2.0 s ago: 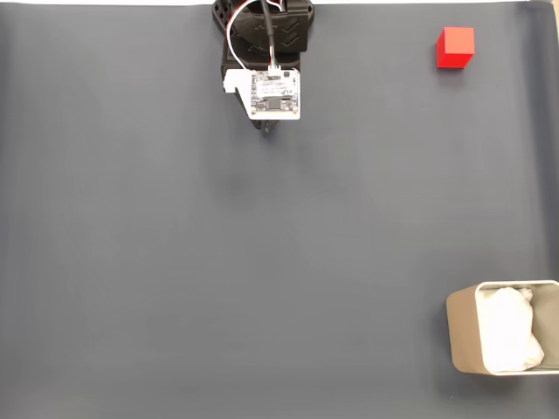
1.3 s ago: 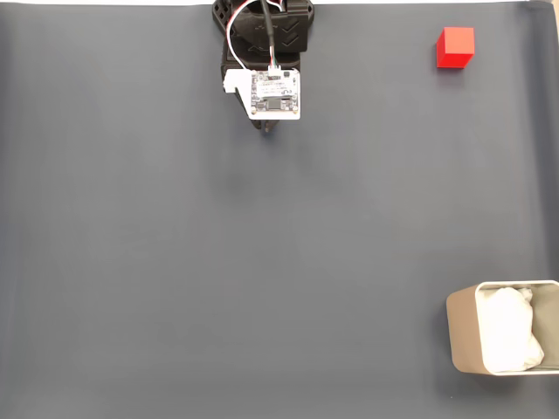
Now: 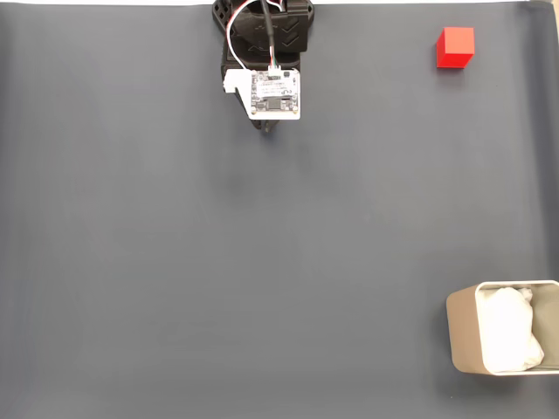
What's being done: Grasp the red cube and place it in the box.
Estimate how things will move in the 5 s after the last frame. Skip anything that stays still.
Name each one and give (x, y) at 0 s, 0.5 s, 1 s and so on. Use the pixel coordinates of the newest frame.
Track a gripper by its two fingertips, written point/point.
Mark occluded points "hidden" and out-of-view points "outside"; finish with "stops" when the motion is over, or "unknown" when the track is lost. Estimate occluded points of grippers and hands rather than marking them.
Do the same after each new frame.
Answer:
black robot gripper: (259, 128)/(267, 131) (266, 133)/(277, 134) (266, 149)/(278, 150) (291, 180)/(303, 181) (372, 178)/(383, 175) (442, 126)/(452, 119) (469, 79)/(478, 69) (467, 52)/(474, 39) (462, 34)/(468, 7) (459, 38)/(466, 4) (457, 47)/(464, 8)

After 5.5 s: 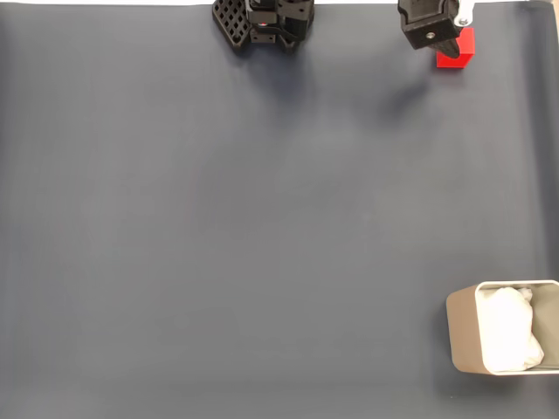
red cube: (455, 47) (455, 47) (455, 47) (455, 47) (455, 47) (457, 46) (458, 45) (475, 46) (501, 77) (515, 126) (526, 181)
black robot gripper: (456, 56)/(463, 13) (457, 64)/(464, 19) (455, 69)/(462, 24) (454, 67)/(461, 25) (454, 65)/(461, 27) (458, 62)/(463, 32) (459, 61)/(465, 33) (475, 63)/(482, 34) (497, 93)/(509, 62) (507, 143)/(525, 110) (515, 197)/(538, 164)

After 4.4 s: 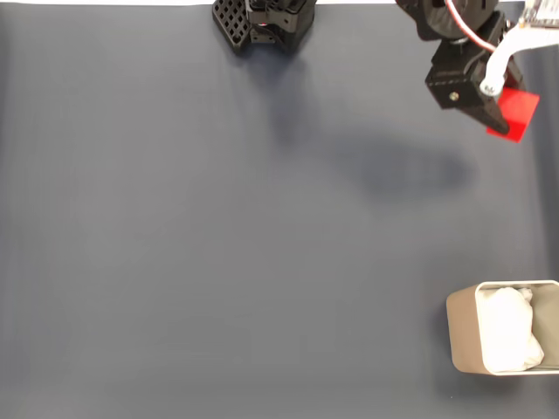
red cube: (513, 114) (525, 171) (530, 219) (533, 264) (533, 299) (535, 317) (536, 323) (537, 326) (525, 328) (498, 332) (493, 333)
black robot gripper: (506, 132)/(522, 99) (514, 188)/(536, 155) (517, 237)/(545, 203) (515, 281)/(548, 249) (514, 315)/(550, 284) (515, 333)/(552, 303) (516, 338)/(554, 309) (517, 341)/(555, 312) (513, 339)/(556, 310) (506, 334)/(557, 305) (504, 333)/(557, 304)

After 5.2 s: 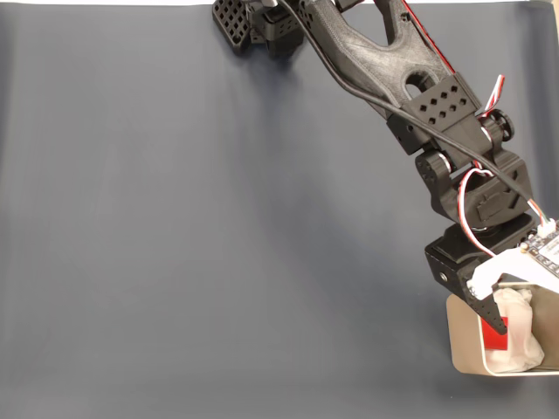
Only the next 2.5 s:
black robot gripper: (504, 333)/(557, 304) (501, 337)/(557, 309) (360, 321)/(390, 314) (290, 248)/(302, 248) (266, 168)/(276, 169) (261, 134)/(270, 137)

